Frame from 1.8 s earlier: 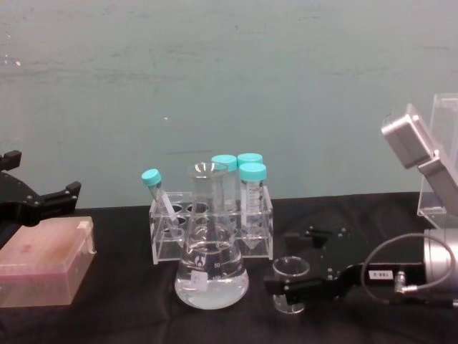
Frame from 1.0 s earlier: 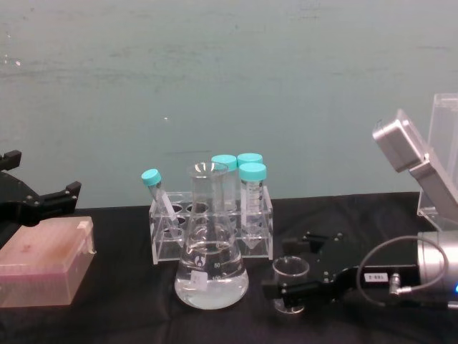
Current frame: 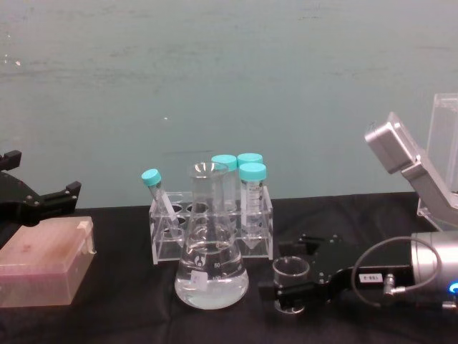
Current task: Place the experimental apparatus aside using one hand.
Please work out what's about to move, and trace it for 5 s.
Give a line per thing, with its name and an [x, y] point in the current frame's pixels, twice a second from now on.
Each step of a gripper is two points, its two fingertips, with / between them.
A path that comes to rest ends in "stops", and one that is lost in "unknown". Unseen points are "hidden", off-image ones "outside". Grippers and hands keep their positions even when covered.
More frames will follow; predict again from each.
small glass beaker: [291, 285] [291, 285] [292, 282] [294, 279] [304, 253] [317, 224] [331, 200] [340, 189] [347, 186] [363, 184] [372, 184]
robot's right gripper: [261, 287]/[281, 247] [262, 287]/[281, 248] [265, 277]/[276, 256] [266, 276]/[276, 256] [272, 249]/[284, 232] [293, 212]/[308, 196] [306, 187]/[323, 173] [315, 173]/[336, 163] [323, 173]/[345, 163] [340, 168]/[363, 160] [352, 171]/[376, 164]

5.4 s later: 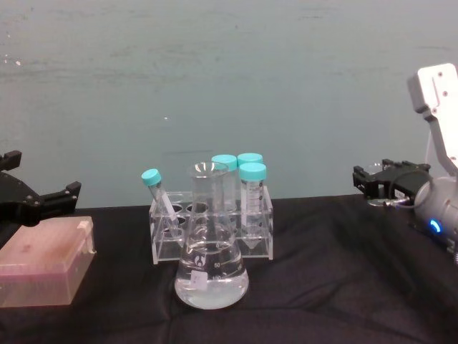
small glass beaker: [379, 185] [391, 185] [399, 191] [403, 195] [403, 200] [400, 205] [398, 208] [398, 209] [399, 213] stops
robot's right gripper: [360, 170]/[384, 164] [372, 170]/[397, 164] [379, 177]/[404, 171] [382, 180]/[407, 175] [384, 184]/[409, 178] [381, 190]/[406, 185] [379, 194]/[403, 188] [379, 193]/[403, 188] [379, 194]/[404, 188] [369, 196]/[415, 186] [368, 197]/[416, 185]

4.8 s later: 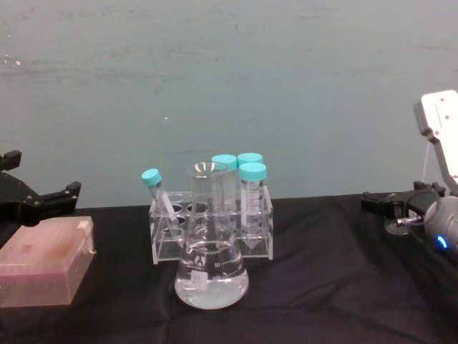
robot's right gripper: [368, 197]/[416, 185] [368, 197]/[416, 185] [364, 187]/[413, 175] [359, 168]/[409, 155] [345, 157]/[394, 140] [338, 160]/[385, 140] [329, 178]/[373, 154] [313, 195]/[352, 168] [293, 207]/[328, 178] [271, 217]/[303, 185] [257, 220]/[288, 185]

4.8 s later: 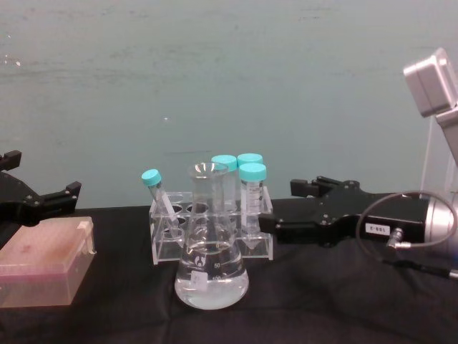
robot's right gripper: [262, 220]/[293, 186] [249, 217]/[279, 183] [234, 216]/[263, 182] [223, 214]/[250, 180] [213, 212]/[239, 179] [206, 207]/[232, 174] [197, 205]/[223, 172] [187, 206]/[213, 173] [184, 206]/[210, 174] [182, 199]/[208, 167] [179, 203]/[206, 171]

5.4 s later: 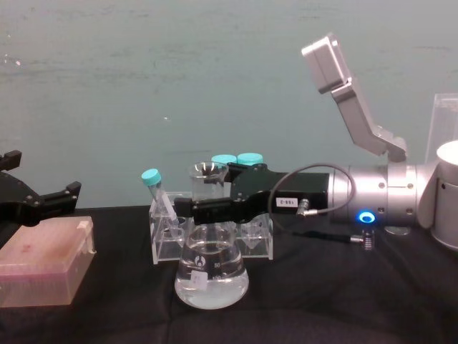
conical glass flask with clear liquid: [211, 242] [211, 242] [211, 242] [211, 242] [211, 242] [212, 240] [215, 236] [227, 229] [256, 221] [291, 216] [325, 214]
robot's right gripper: [177, 204]/[204, 173] [175, 207]/[202, 176] [174, 208]/[202, 177] [175, 208]/[202, 177] [179, 201]/[196, 183] [182, 199]/[194, 185] [183, 194]/[196, 180] [198, 187]/[211, 173] [229, 177]/[243, 165] [267, 173]/[282, 162] [302, 170]/[318, 160]

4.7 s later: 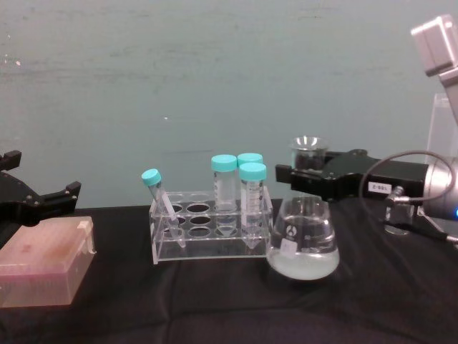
conical glass flask with clear liquid: [305, 214] [339, 214] [367, 208] [389, 207] [405, 211] [413, 214] [416, 215] [420, 212] stops
robot's right gripper: [280, 170]/[295, 159] [315, 171]/[331, 161] [346, 164]/[363, 155] [366, 163]/[384, 154] [384, 167]/[402, 158] [391, 170]/[409, 162] [394, 171]/[413, 163] [398, 169]/[416, 161] [398, 172]/[417, 164] stops

